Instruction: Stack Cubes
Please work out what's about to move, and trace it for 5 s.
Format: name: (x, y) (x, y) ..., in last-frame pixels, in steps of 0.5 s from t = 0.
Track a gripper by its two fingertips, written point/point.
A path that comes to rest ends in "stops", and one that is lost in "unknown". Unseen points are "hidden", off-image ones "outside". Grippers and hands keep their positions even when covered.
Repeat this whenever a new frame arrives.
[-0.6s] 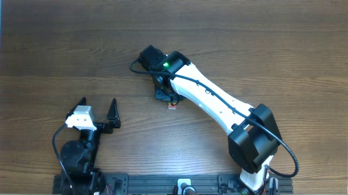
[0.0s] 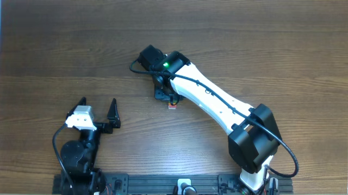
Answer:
right gripper: (169, 97)/(178, 97) (168, 97)/(177, 97) (168, 96)/(177, 96) (167, 96)/(177, 96) (168, 97)/(177, 97) (162, 97)/(182, 97) (161, 85)/(197, 85) (202, 62)/(238, 62) (244, 63)/(281, 63) (241, 81)/(275, 80) (237, 99)/(270, 98)

